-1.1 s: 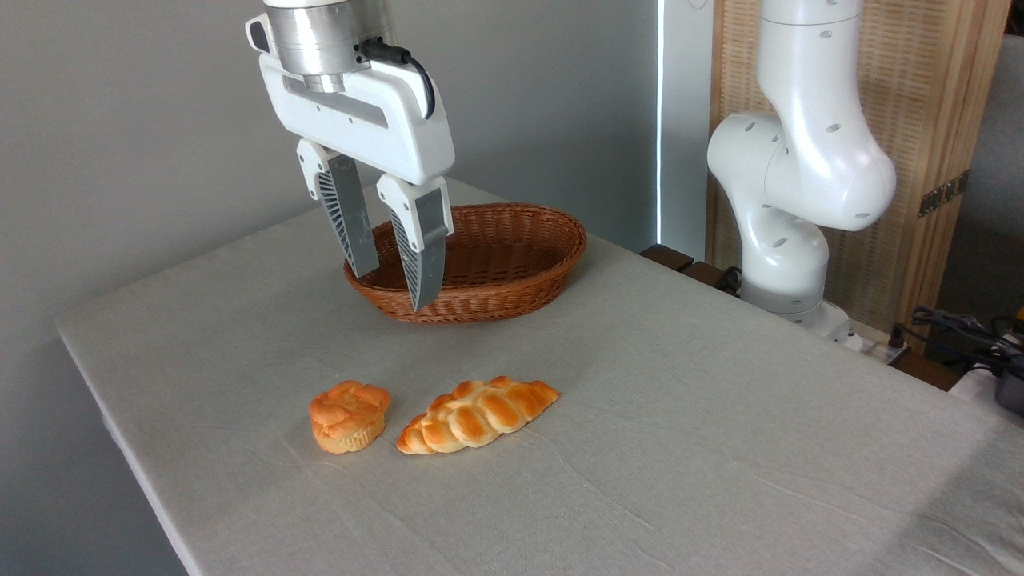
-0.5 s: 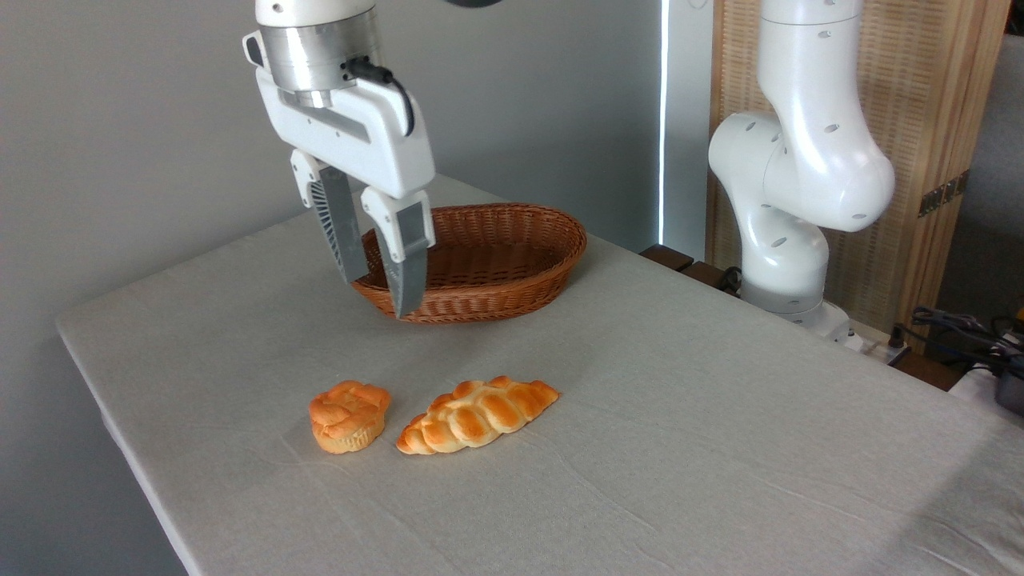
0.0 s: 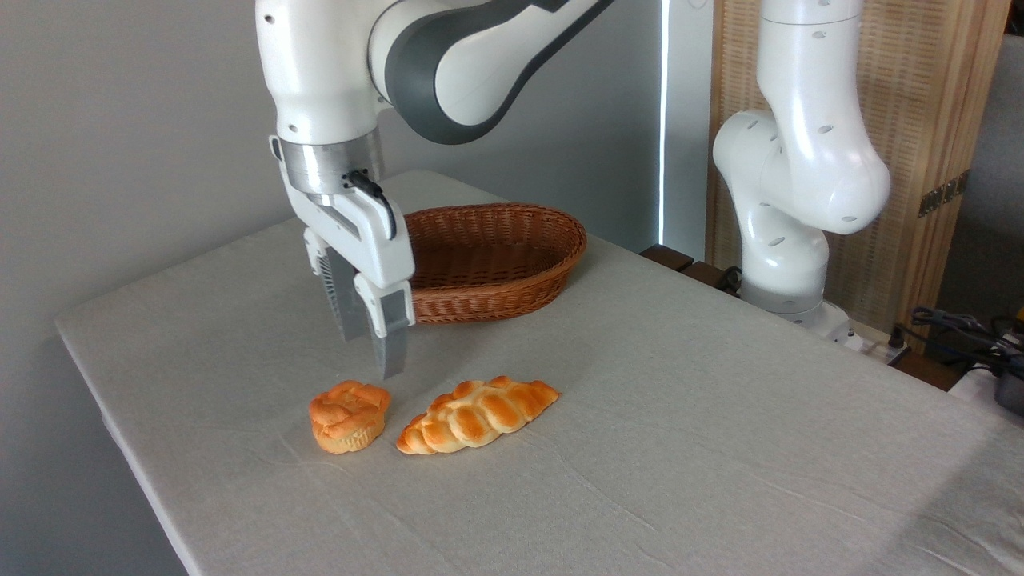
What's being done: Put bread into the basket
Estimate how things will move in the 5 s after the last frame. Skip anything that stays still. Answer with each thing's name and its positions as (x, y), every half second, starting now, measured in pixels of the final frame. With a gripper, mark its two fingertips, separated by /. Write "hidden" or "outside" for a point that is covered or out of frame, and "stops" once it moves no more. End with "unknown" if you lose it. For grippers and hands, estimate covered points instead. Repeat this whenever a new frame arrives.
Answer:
round muffin-shaped bread: (349, 416) (349, 416) (348, 416) (355, 391) (373, 329) (391, 267) (426, 235) (403, 262) stops
robot gripper: (355, 338)/(392, 376) (388, 355)/(421, 392) (341, 383)/(364, 419) (344, 376)/(362, 401) (364, 316)/(379, 336) (385, 255)/(397, 271) (419, 226)/(427, 240) (398, 256)/(405, 270) (394, 245)/(400, 269) (344, 254)/(387, 287) (332, 260)/(390, 295)

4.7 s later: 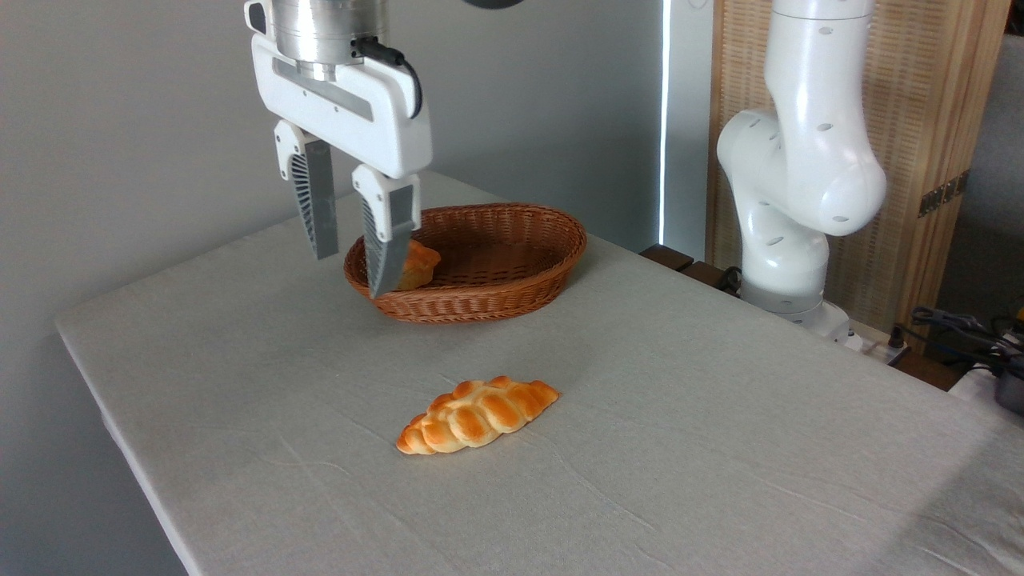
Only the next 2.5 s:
robot gripper: (325, 258)/(382, 294) (337, 262)/(395, 295) (348, 266)/(405, 296) (352, 267)/(409, 299) stops

